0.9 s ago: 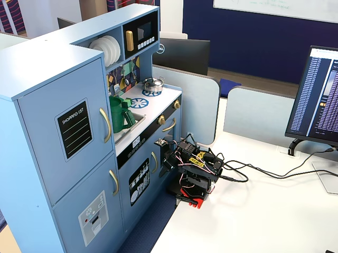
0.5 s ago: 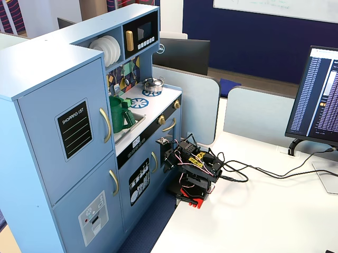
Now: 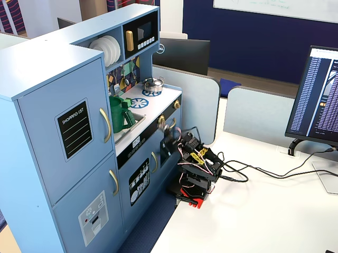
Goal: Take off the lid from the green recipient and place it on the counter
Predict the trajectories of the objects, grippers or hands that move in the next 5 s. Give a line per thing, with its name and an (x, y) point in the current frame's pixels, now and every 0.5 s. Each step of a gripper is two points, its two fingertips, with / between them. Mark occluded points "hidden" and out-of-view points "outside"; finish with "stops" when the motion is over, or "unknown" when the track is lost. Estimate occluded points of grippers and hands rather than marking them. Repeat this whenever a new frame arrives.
green lid: (118, 102) (118, 102) (118, 102) (118, 102) (118, 102) (117, 101) (120, 93) (124, 88) (136, 96) (142, 105) (144, 107)
black robot gripper: (161, 163)/(164, 160) (132, 114)/(142, 107) (126, 111)/(135, 102) (124, 109)/(132, 101) (119, 108)/(128, 100) (120, 105)/(124, 102) (125, 96)/(129, 94) (132, 91)/(135, 89) (142, 99)/(145, 97) (146, 107)/(151, 104) (143, 113)/(153, 110)

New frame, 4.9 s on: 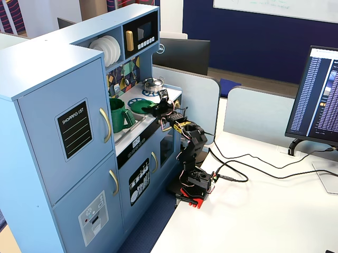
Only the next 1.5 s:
black robot gripper: (142, 109)/(152, 105) (148, 131)/(155, 128) (154, 154)/(158, 152) (160, 176)/(161, 175)

